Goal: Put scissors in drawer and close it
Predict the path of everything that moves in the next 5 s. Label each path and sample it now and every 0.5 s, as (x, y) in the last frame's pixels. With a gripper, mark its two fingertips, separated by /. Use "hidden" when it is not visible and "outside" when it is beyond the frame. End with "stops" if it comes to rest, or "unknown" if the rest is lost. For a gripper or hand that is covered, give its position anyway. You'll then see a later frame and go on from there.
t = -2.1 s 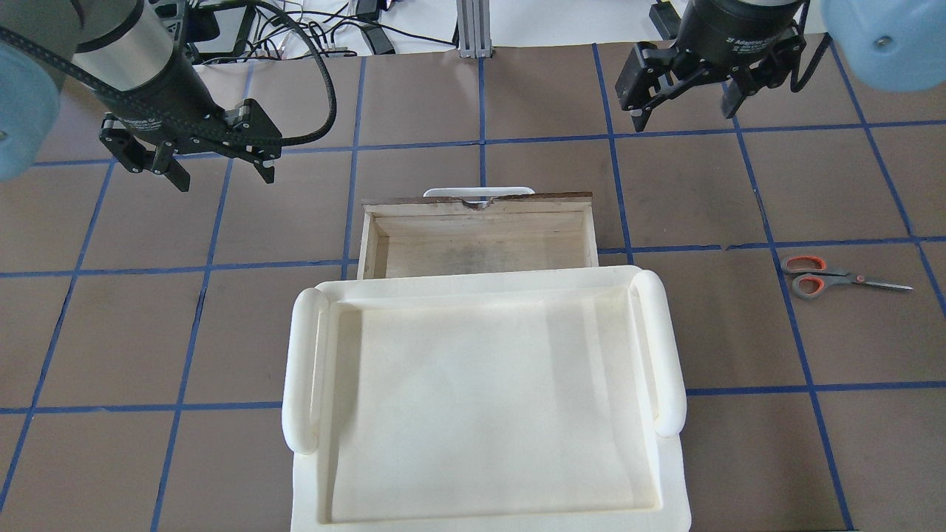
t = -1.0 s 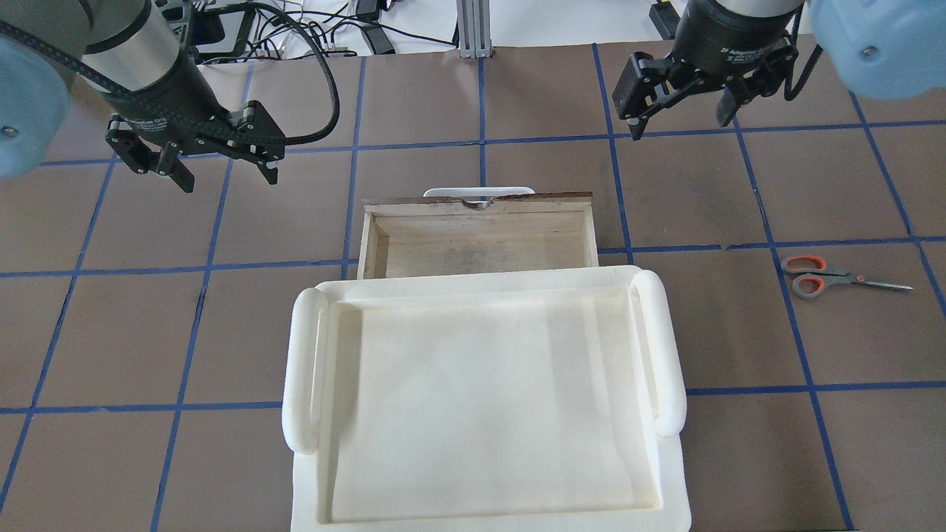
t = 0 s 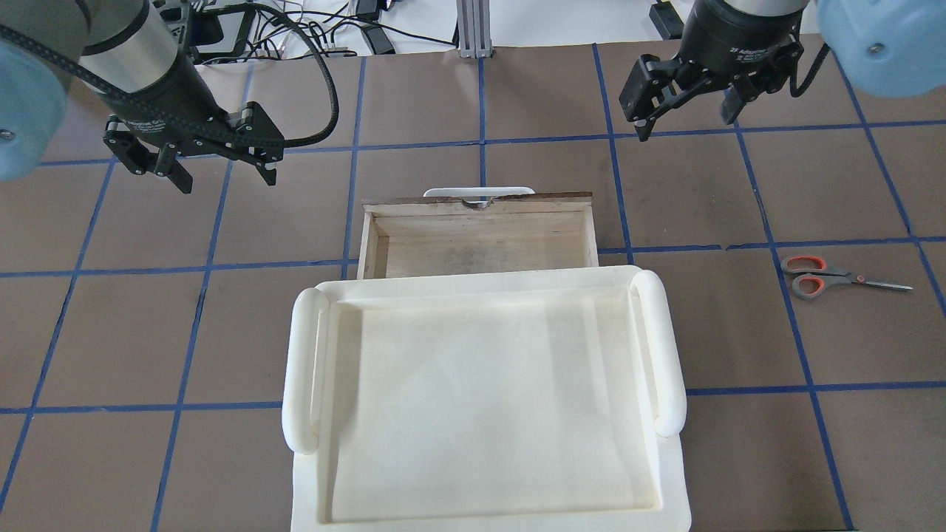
right gripper: (645, 140)/(729, 123) (689, 144)/(768, 121) (767, 190)/(815, 155) (849, 241)/(863, 193) (888, 277)/(881, 222) (871, 294)/(862, 239) (859, 303)/(849, 248) (852, 304)/(841, 251) (847, 305)/(836, 255) stops

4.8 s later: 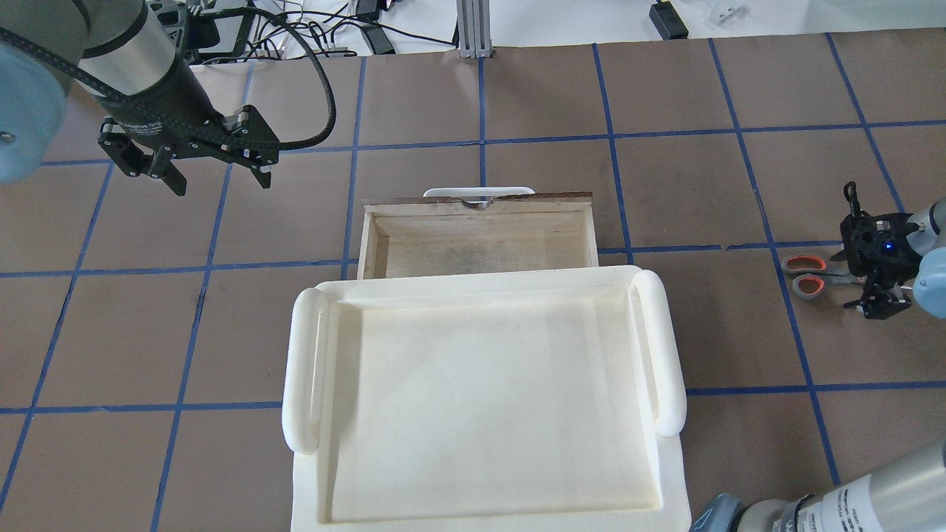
orange-and-gray scissors: (843, 278) (843, 278) (843, 277) (851, 266) (869, 243) (892, 188) (867, 139) (761, 130) (623, 167) (544, 200) (512, 221)
right gripper: (844, 306)/(832, 259) (842, 298)/(834, 261) (842, 287)/(837, 264) (849, 274)/(845, 254) (865, 249)/(862, 232) (890, 194)/(885, 177) (868, 147)/(862, 128) (765, 138)/(760, 120) (630, 173)/(627, 156) (553, 205)/(550, 189) (522, 225)/(519, 210)

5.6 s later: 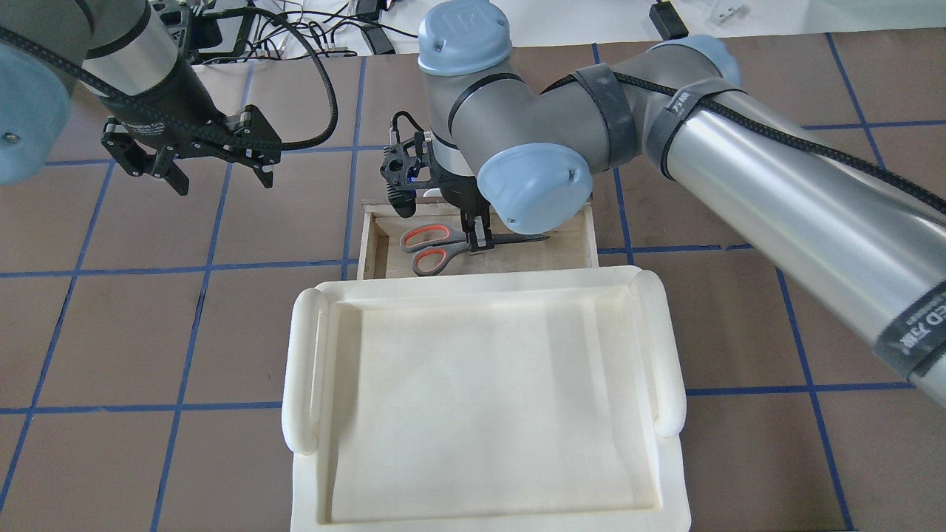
left gripper: (185, 194)/(269, 186) (185, 192)/(269, 185) (185, 192)/(269, 186) (190, 192)/(273, 185) (199, 186)/(281, 180) (210, 173)/(291, 169) (268, 172)/(342, 166) (338, 174)/(405, 166) (391, 185)/(451, 176) (401, 194)/(463, 185) (403, 202)/(465, 191)
right gripper: (482, 250)/(479, 236) (482, 251)/(479, 238) (482, 266)/(478, 237) (496, 247)/(491, 215) (529, 210)/(530, 180) (583, 159)/(595, 135) (619, 144)/(662, 125) (651, 138)/(729, 123) (672, 142)/(765, 128) (667, 135)/(758, 125) (669, 129)/(761, 120)

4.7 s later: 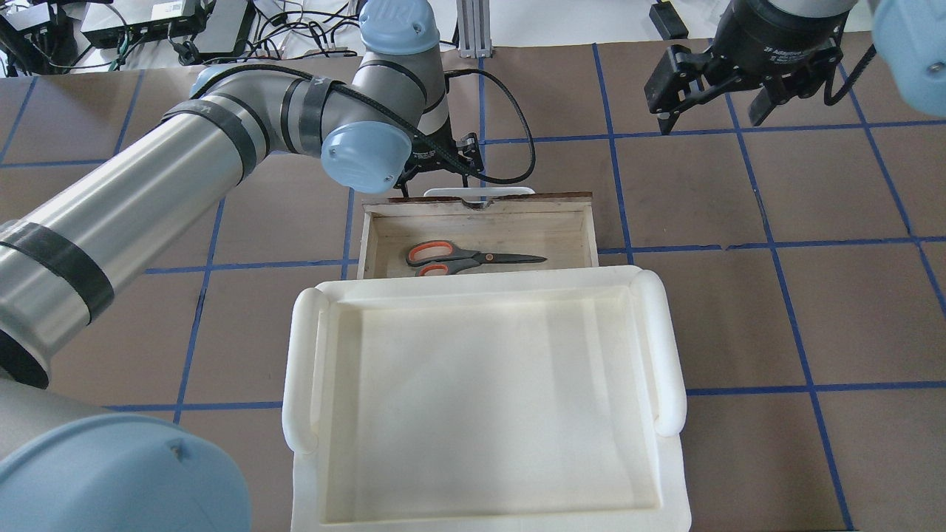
orange-and-gray scissors: (473, 262) (472, 263) (471, 267) (470, 269) (470, 269) (470, 269) (470, 276) (470, 281) (470, 281) (470, 283) hidden
wooden drawer with white handle: (479, 251) (478, 253) (477, 257) (476, 259) (476, 259) (476, 259) (475, 265) (475, 270) (475, 270) (475, 272) (474, 280)
left gripper: (405, 197)/(467, 188) (401, 203)/(463, 192) (397, 208)/(460, 195) (399, 210)/(462, 197) (404, 211)/(467, 197) (408, 212)/(471, 198) (406, 219)/(470, 206) (406, 222)/(470, 208) (406, 221)/(469, 207) (405, 226)/(469, 211) (403, 233)/(469, 218)

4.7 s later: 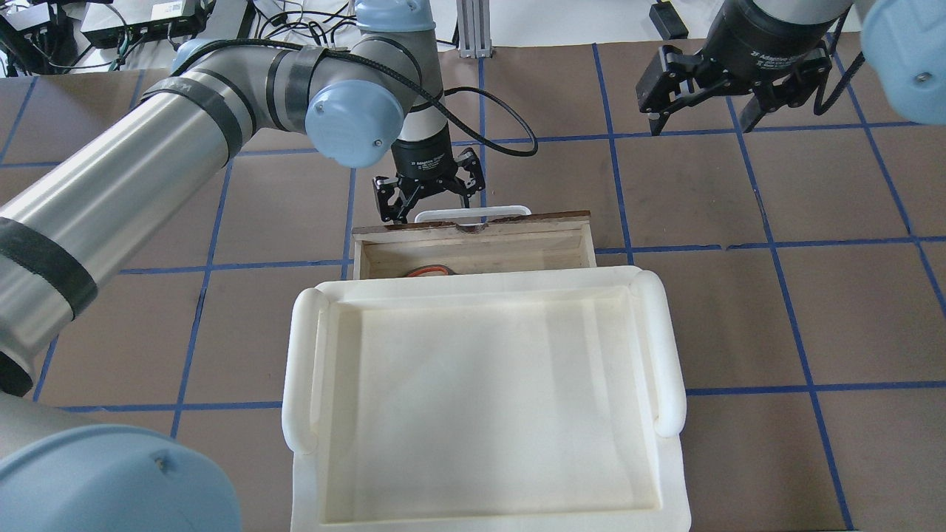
wooden drawer with white handle: (475, 273) (473, 283) (473, 289) (473, 291) (473, 291) (473, 291) (473, 297) (473, 307) (475, 320) (477, 330) hidden
left gripper: (404, 228)/(469, 213) (402, 236)/(469, 220) (402, 241)/(467, 224) (401, 242)/(465, 225) (399, 243)/(462, 227) (398, 246)/(461, 231) (395, 254)/(461, 241) (392, 263)/(460, 249) (393, 272)/(464, 258) (395, 281)/(468, 268) (394, 287)/(470, 276)

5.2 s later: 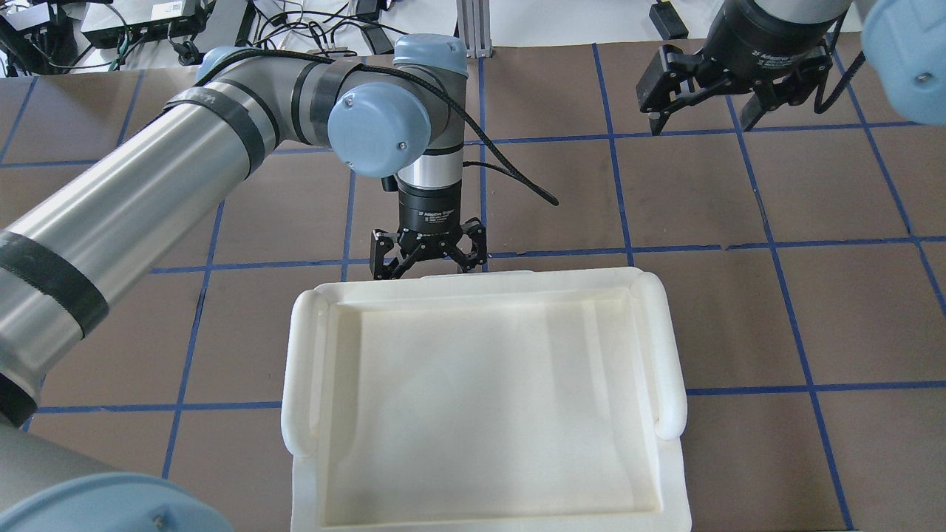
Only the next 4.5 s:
left gripper: (393, 288)/(469, 276) (390, 292)/(467, 281) (390, 294)/(468, 285) (388, 289)/(464, 279) (383, 278)/(456, 266) (364, 233)/(432, 219) (295, 155)/(366, 145) (219, 112)/(297, 107) (193, 124)/(272, 121) (180, 130)/(260, 129)

